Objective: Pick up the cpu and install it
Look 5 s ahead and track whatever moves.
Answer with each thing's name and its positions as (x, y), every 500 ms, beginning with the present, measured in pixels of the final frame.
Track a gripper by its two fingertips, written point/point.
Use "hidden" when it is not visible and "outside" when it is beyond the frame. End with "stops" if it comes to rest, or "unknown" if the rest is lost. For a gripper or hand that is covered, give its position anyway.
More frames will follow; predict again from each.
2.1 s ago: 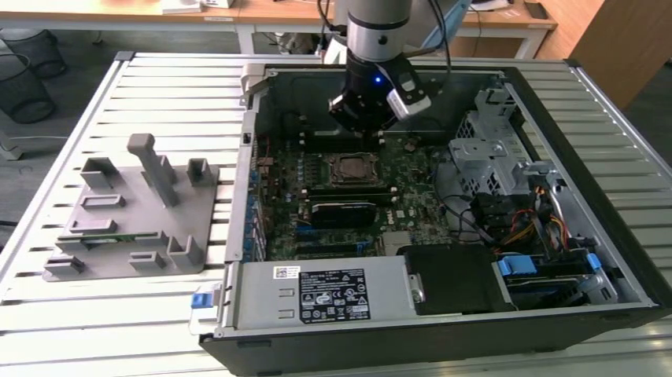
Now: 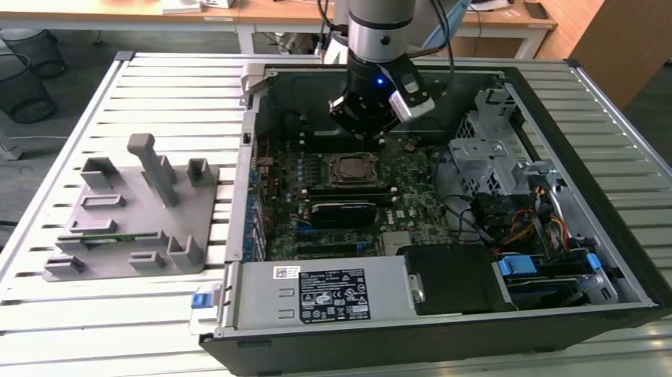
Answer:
gripper: (366, 153)/(366, 153) (366, 152)/(366, 152) (366, 152)/(365, 152) (366, 154)/(365, 154) (366, 157)/(366, 157) (367, 160)/(366, 160) (364, 162)/(363, 162) (363, 167)/(363, 167) (363, 169)/(363, 169) (361, 172)/(360, 172) (356, 174)/(356, 174)

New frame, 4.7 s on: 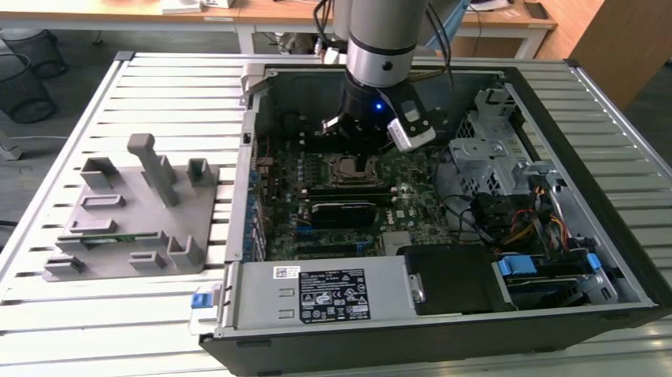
gripper: (359, 173)/(359, 173) (354, 175)/(354, 175) (352, 176)/(351, 176) (351, 177)/(350, 177) (345, 180)/(345, 180) (344, 183)/(344, 183) (343, 186)/(343, 186) stops

